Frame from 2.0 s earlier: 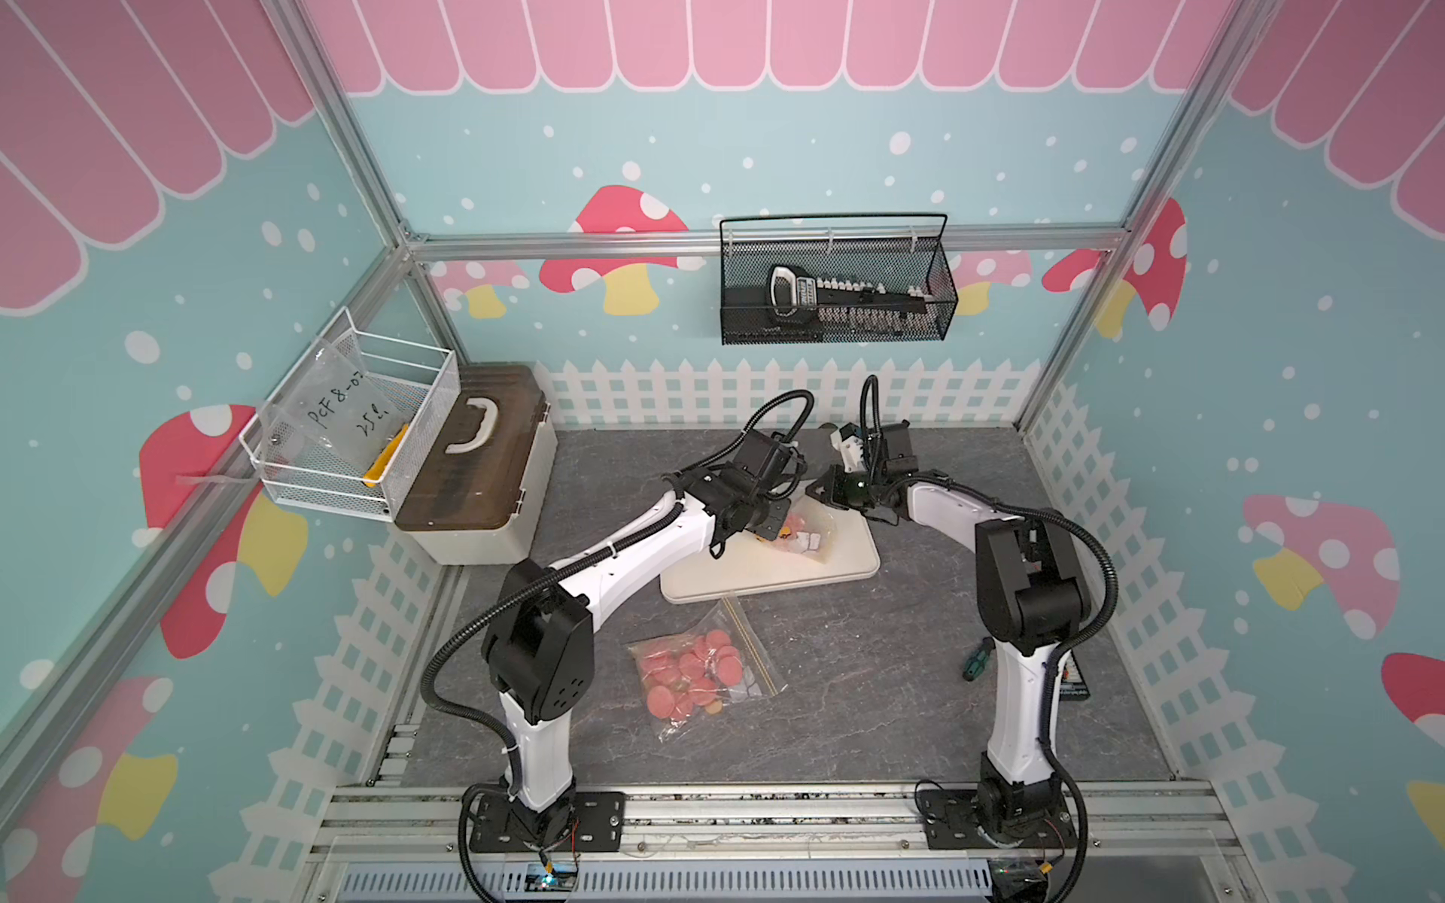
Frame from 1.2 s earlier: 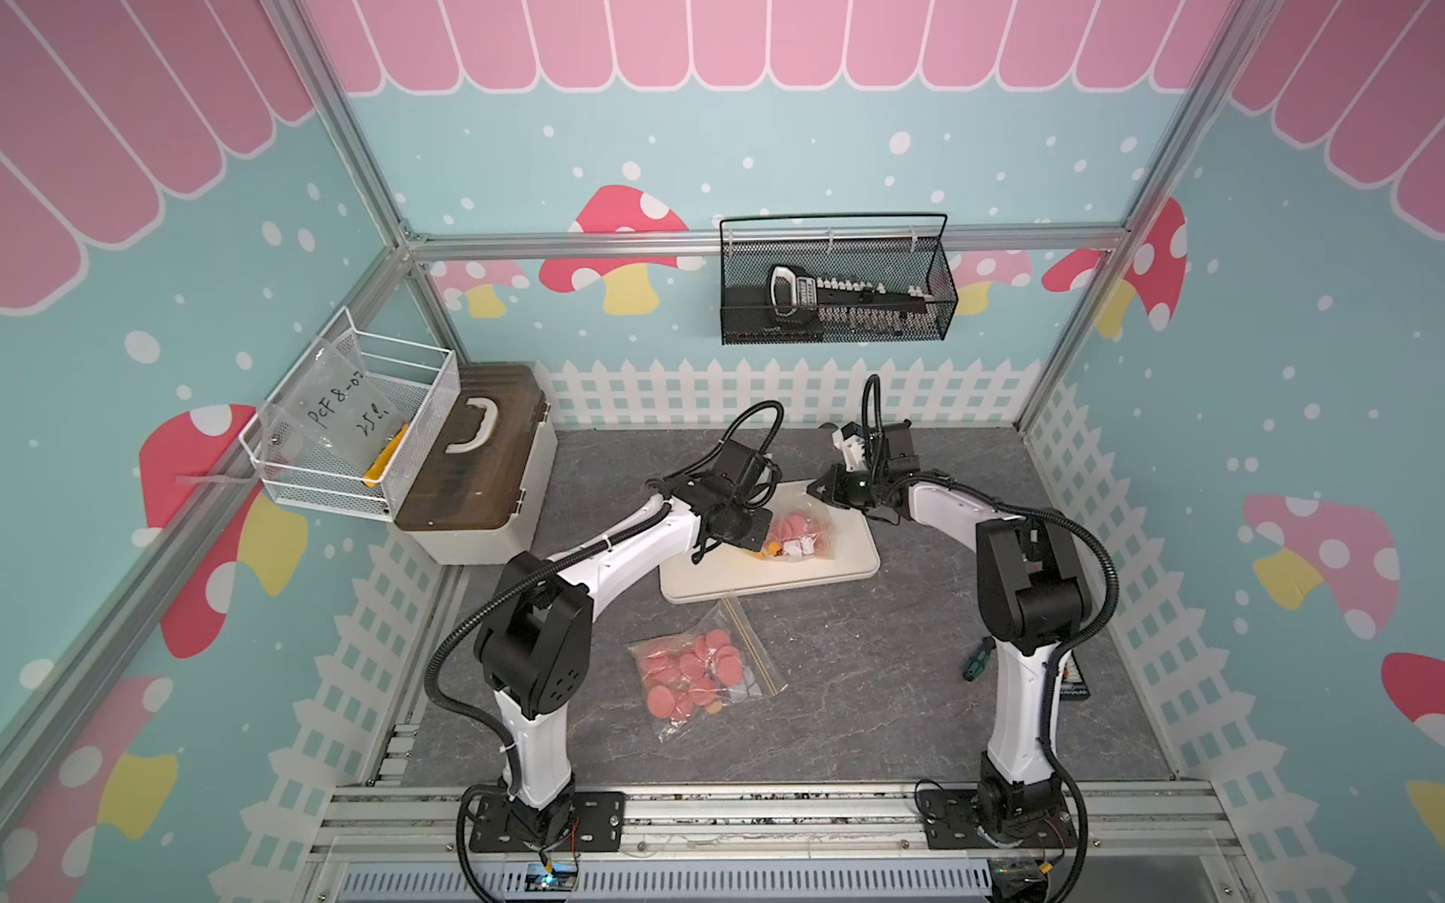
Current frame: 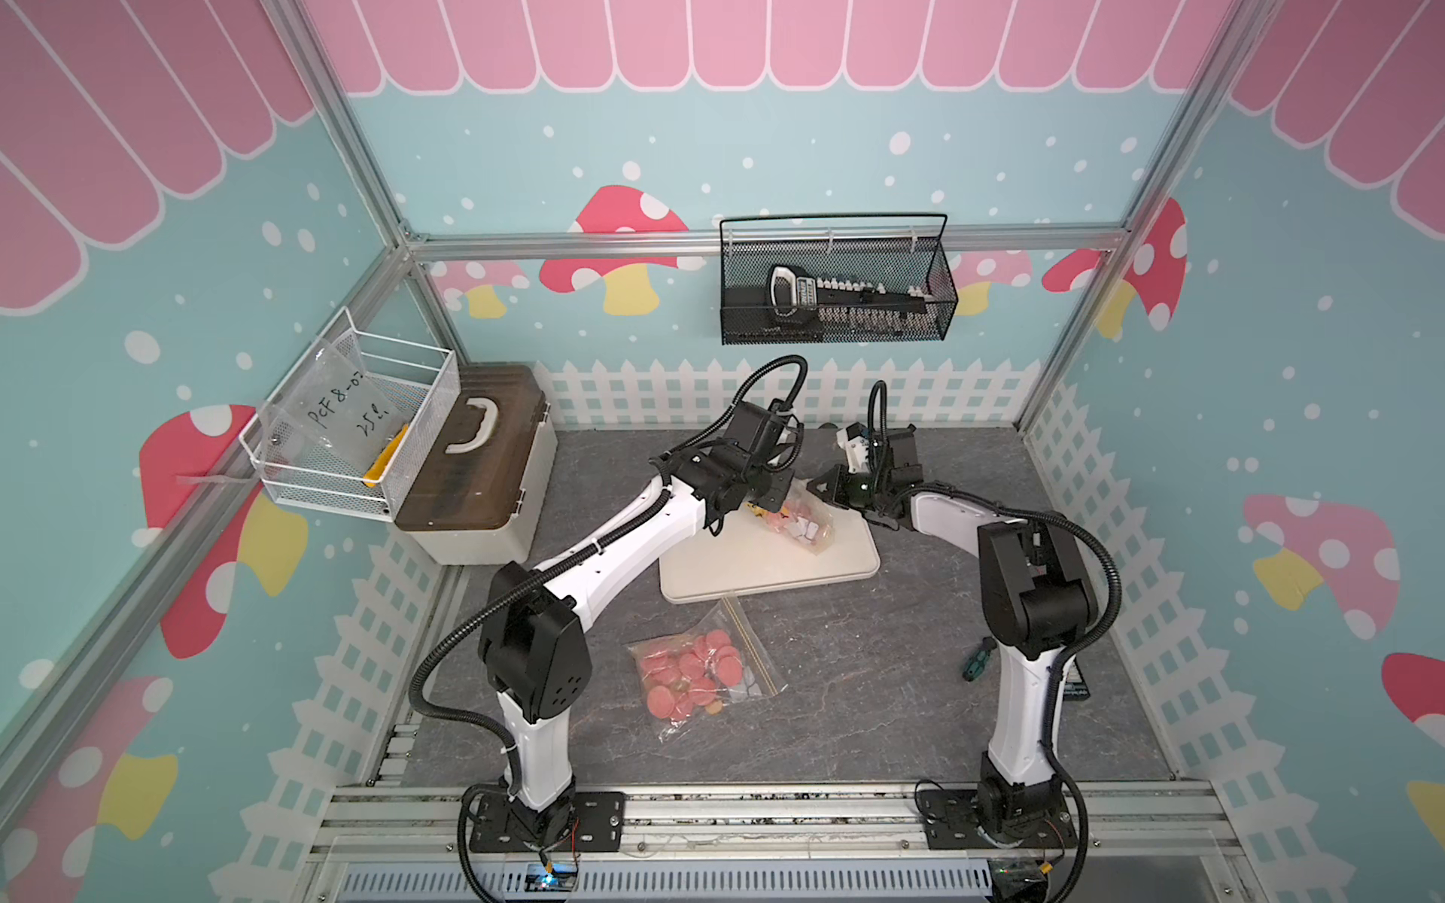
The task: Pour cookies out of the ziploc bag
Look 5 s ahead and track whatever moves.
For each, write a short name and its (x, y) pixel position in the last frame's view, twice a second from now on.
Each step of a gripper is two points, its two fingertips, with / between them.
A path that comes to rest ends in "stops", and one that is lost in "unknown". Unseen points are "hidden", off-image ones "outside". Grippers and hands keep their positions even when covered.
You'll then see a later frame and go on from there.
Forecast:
robot's right gripper: (809, 485)/(810, 485) (815, 476)/(816, 476) (817, 484)/(818, 484) (816, 488)/(818, 489) (815, 489)/(816, 490) (813, 486)/(816, 488) (812, 484)/(820, 491) (817, 503)/(828, 513) (820, 513)/(832, 524) stops

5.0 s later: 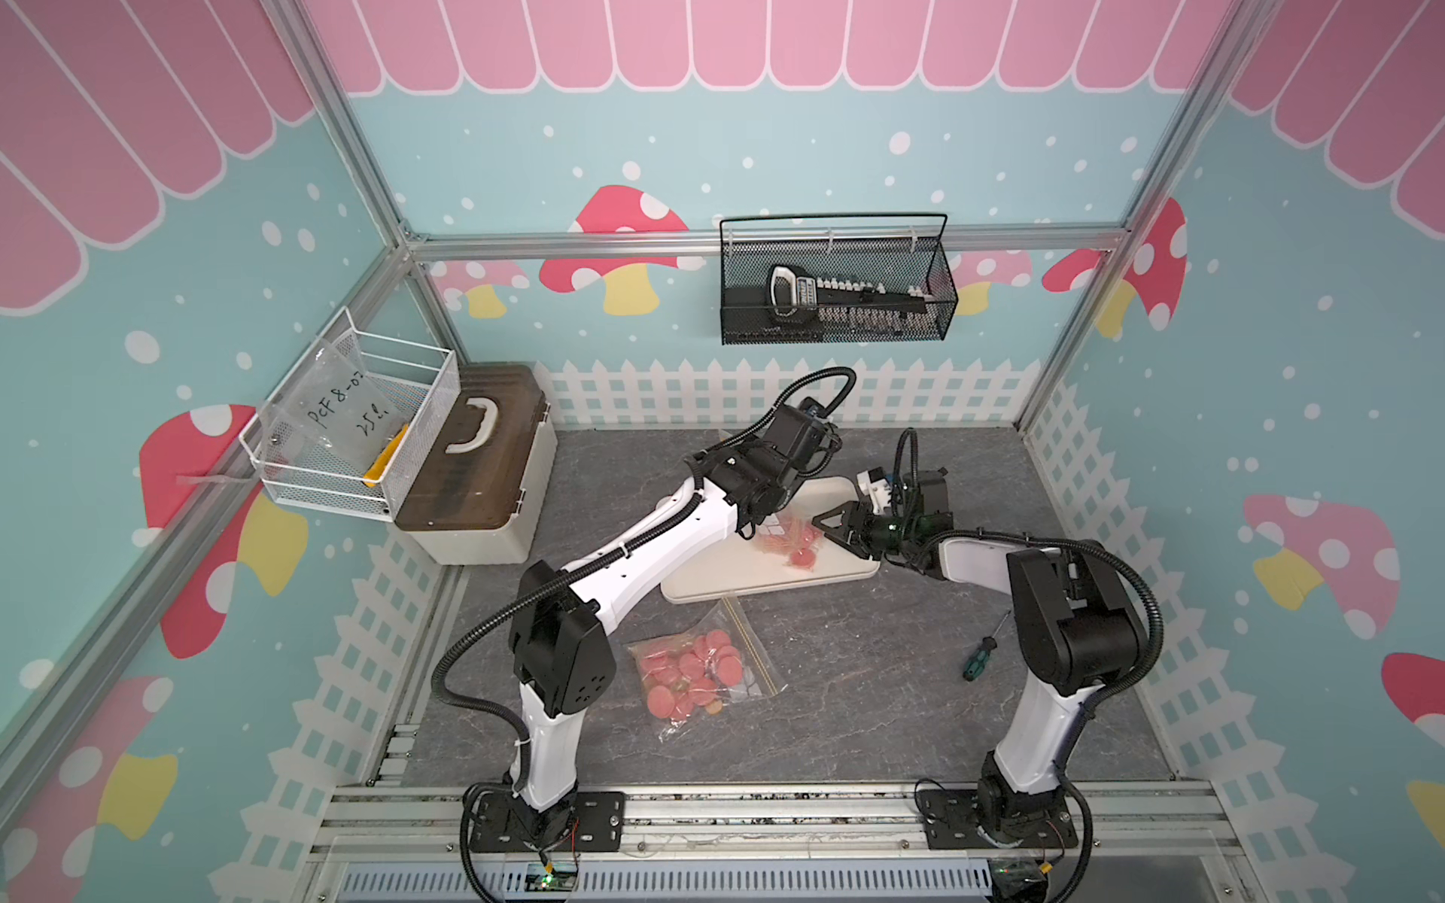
ziploc bag with yellow patch: (779, 506) (765, 494) (739, 478) (702, 476) (644, 486) (574, 525) (553, 567) stops
robot's left gripper: (766, 457)/(766, 457) (758, 450)/(758, 450) (750, 463)/(751, 464) (719, 444)/(720, 445) (648, 450)/(649, 450) (561, 498)/(562, 498) (526, 544)/(526, 543) (522, 562)/(530, 557) (503, 589)/(542, 562) (536, 574)/(580, 551) (598, 554)/(648, 541)
robot's right gripper: (814, 520)/(825, 532) (808, 521)/(819, 533) (804, 517)/(815, 529) (803, 516)/(815, 527) (797, 513)/(808, 524) (793, 516)/(805, 526) (792, 525)/(805, 534) (793, 527)/(805, 537) (793, 530)/(806, 539) (794, 548)/(808, 555) (782, 600)/(799, 600)

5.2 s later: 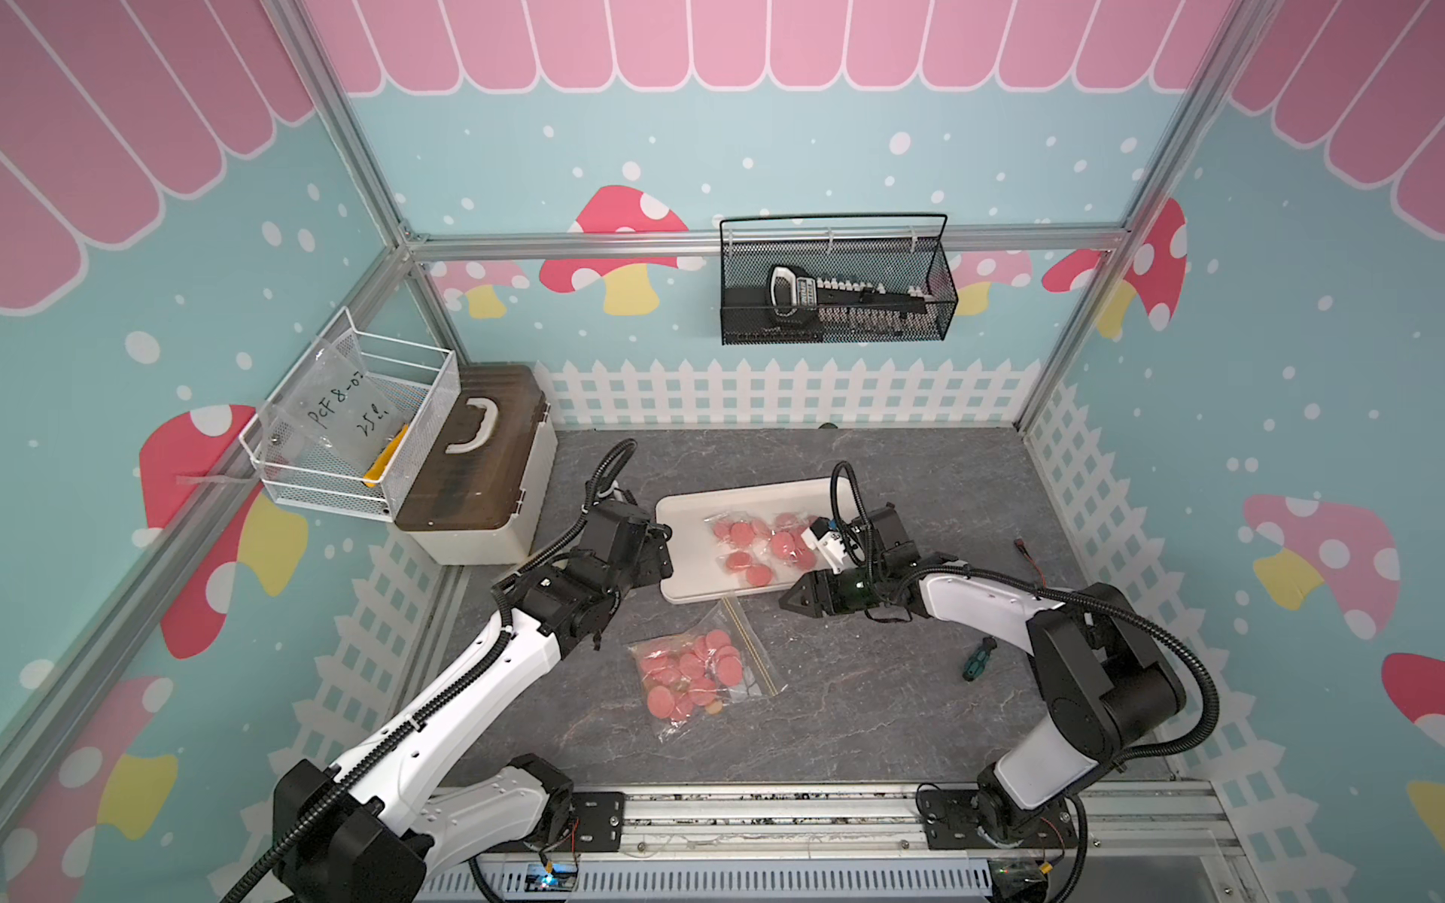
robot's left gripper: (611, 552)/(661, 541) (637, 549)/(687, 543) stops
robot's right gripper: (781, 604)/(801, 602) (777, 628)/(801, 621) (767, 641)/(789, 631) (761, 640)/(783, 629) (759, 643)/(780, 632) (759, 640)/(781, 629) stops

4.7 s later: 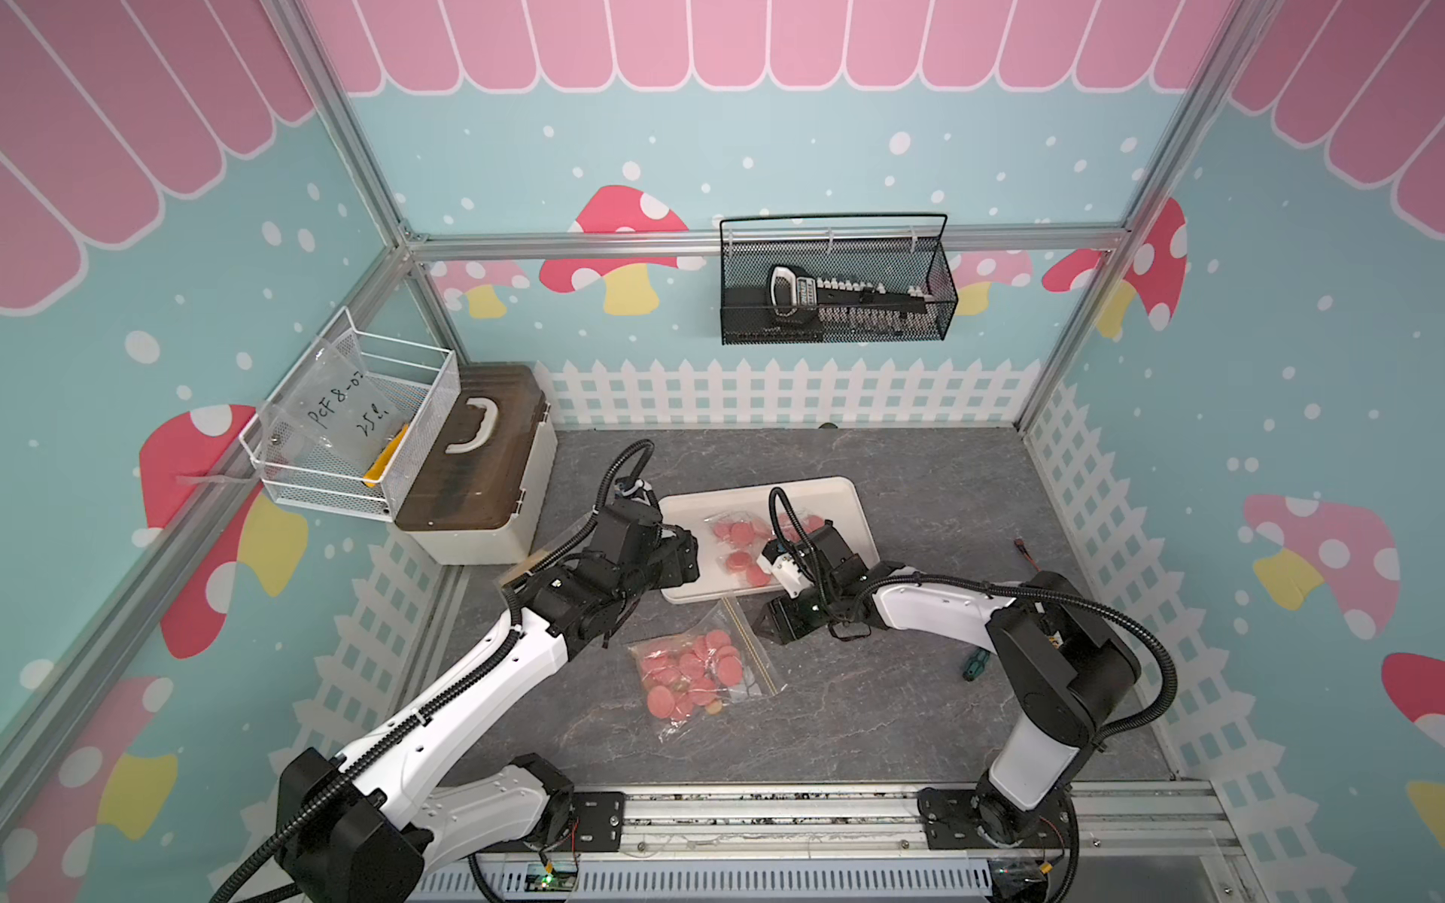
clear ziploc bag of pink cookies: (704, 668) (704, 668) (704, 668) (704, 668) (704, 668) (704, 668) (722, 657) (738, 652) stops
robot's left gripper: (646, 549)/(695, 543) (645, 549)/(695, 543) (645, 549)/(695, 542) (645, 549)/(695, 542) (645, 549)/(695, 543) (654, 552)/(704, 547) (688, 563)/(734, 564) (736, 583)/(772, 586) (760, 601)/(782, 598) stops
robot's right gripper: (754, 629)/(778, 617) (751, 633)/(774, 621) (751, 635)/(767, 627) (745, 638)/(754, 633) (747, 637)/(748, 636) (748, 634)/(749, 634) (768, 616)/(770, 616) (780, 610)/(781, 610) stops

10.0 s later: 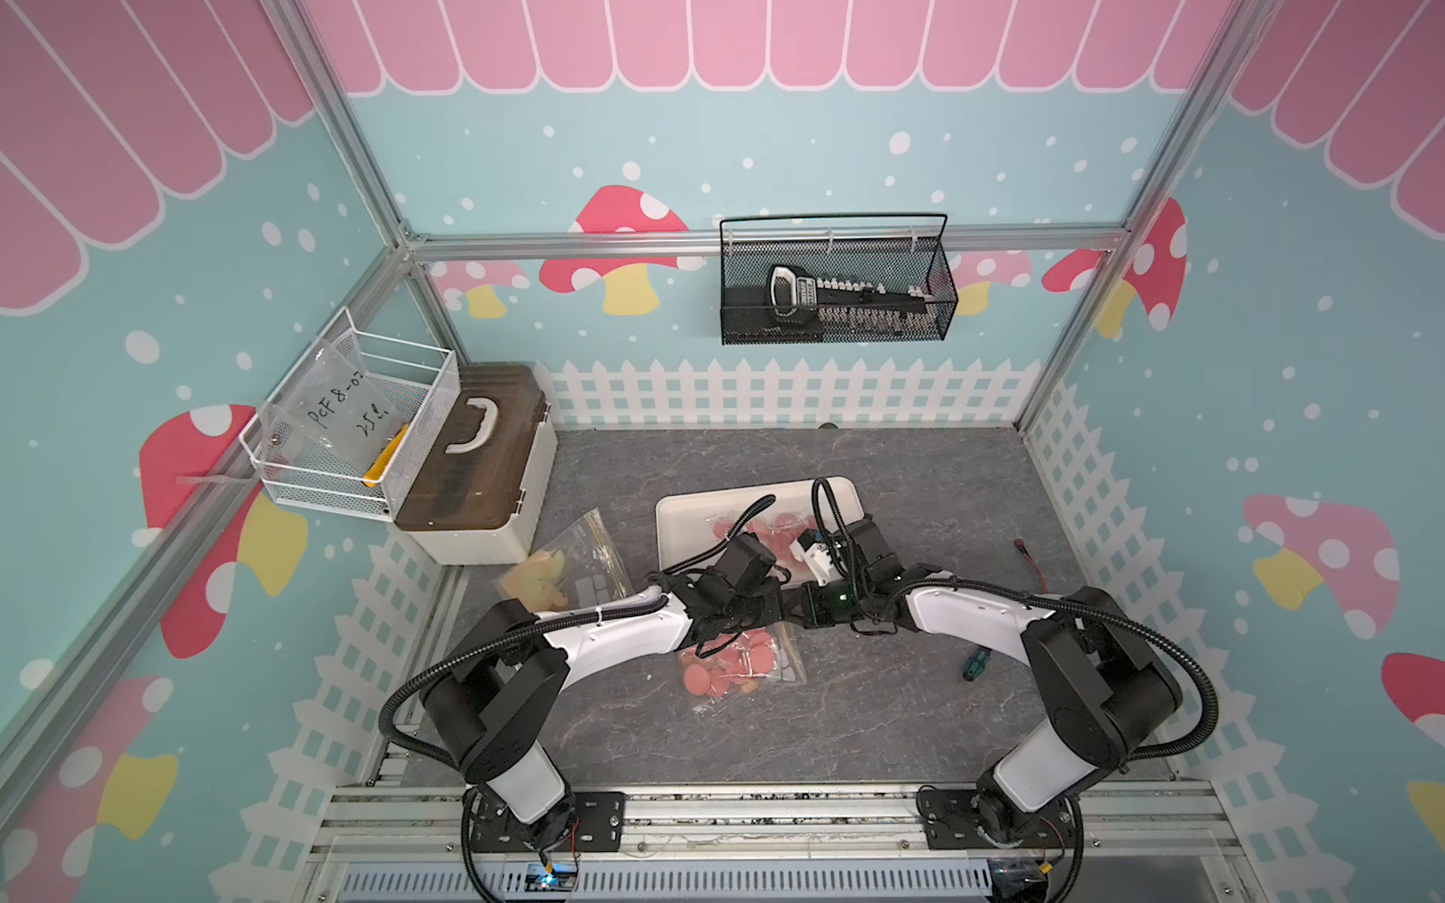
robot's right gripper: (780, 614)/(783, 614) (781, 614)/(782, 614) (782, 615)/(783, 614) (786, 614)/(787, 614) (789, 614)/(791, 614) (780, 617)/(791, 617) (780, 623)/(791, 622) (790, 636)/(792, 636) (799, 636)/(801, 636) (799, 636)/(814, 635) (810, 622)/(843, 614)

